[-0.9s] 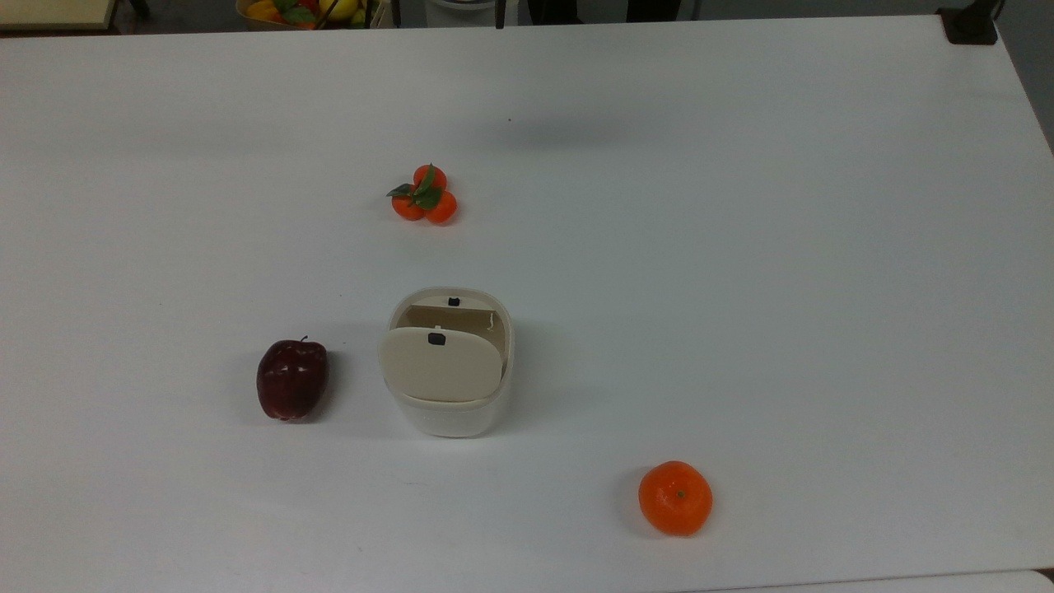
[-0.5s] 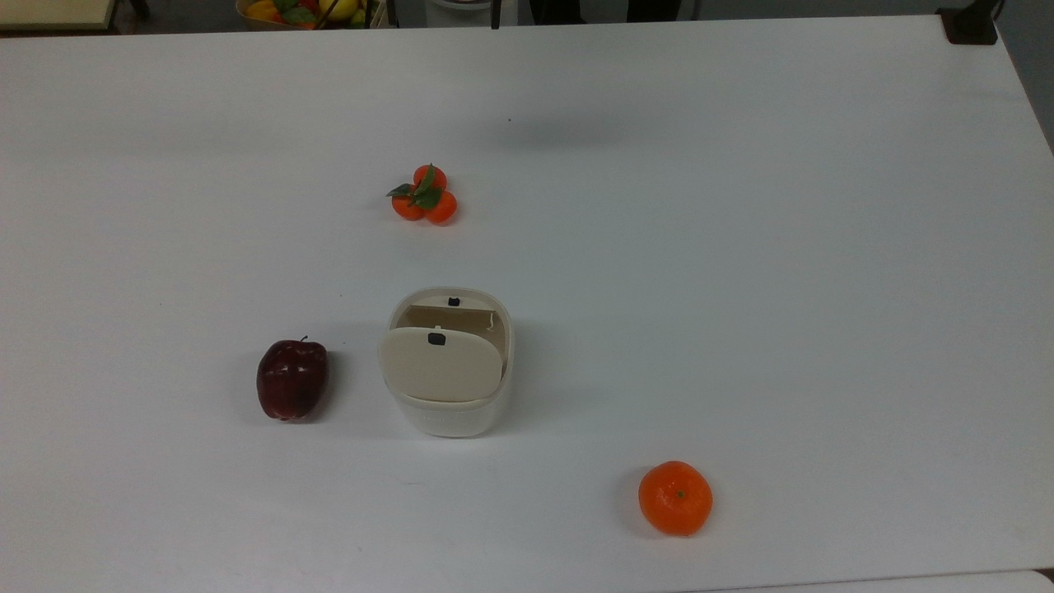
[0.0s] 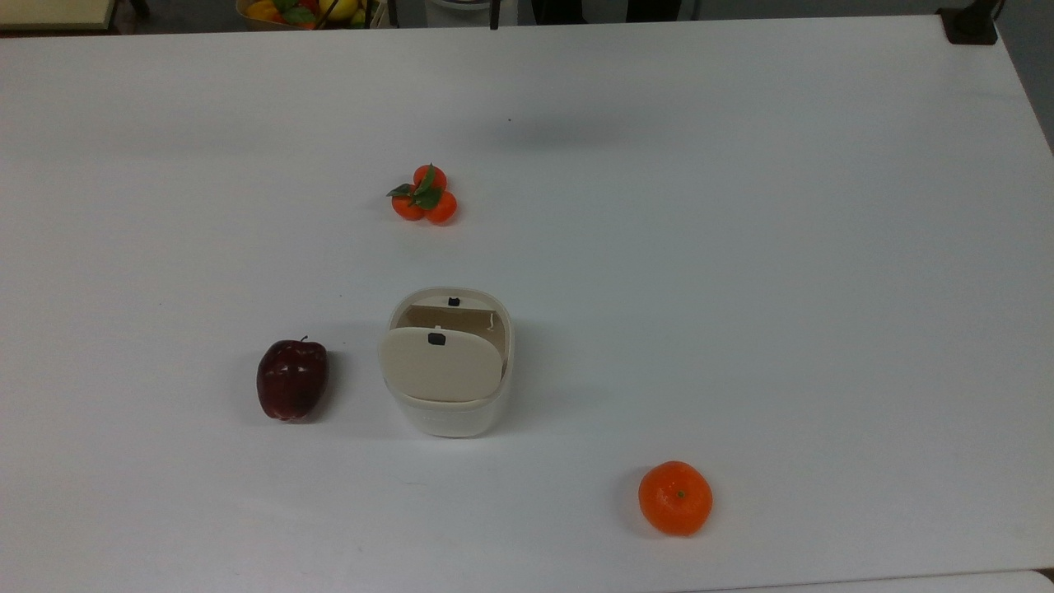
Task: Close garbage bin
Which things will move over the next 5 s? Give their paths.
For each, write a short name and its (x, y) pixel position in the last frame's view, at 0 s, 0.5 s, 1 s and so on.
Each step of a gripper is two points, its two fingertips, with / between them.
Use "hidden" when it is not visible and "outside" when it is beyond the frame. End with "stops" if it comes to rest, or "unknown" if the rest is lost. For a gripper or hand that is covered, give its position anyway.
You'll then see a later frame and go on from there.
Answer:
white garbage bin lid: (441, 364) (441, 364) (441, 364) (441, 364) (441, 364) (441, 364) (441, 364) (442, 360) (445, 349) stops
gripper: (400, 18)/(491, 22) (428, 29)/(464, 30) (446, 40)/(447, 40) (429, 118)/(430, 118) (410, 217)/(411, 217) (403, 293)/(404, 293) (412, 347)/(412, 347) (412, 352)/(414, 352) (421, 332)/(422, 332) (436, 316)/(436, 316) (451, 322)/(452, 322)

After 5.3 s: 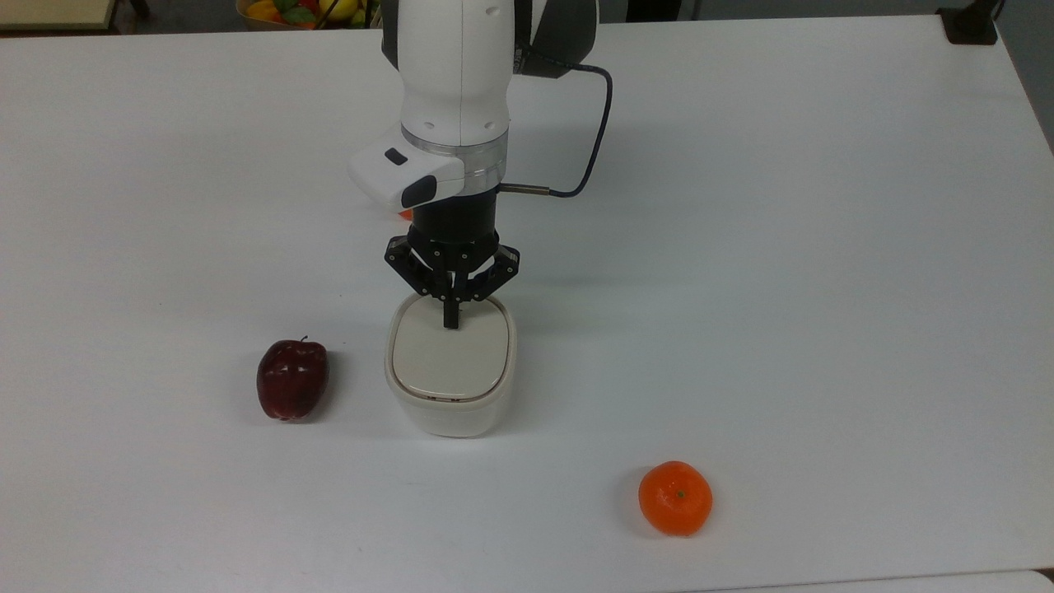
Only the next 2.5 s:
gripper: (453, 323)/(453, 323) (453, 323)/(453, 323) (453, 323)/(453, 323) (447, 296)/(448, 296) (468, 143)/(469, 143) (462, 39)/(471, 40)

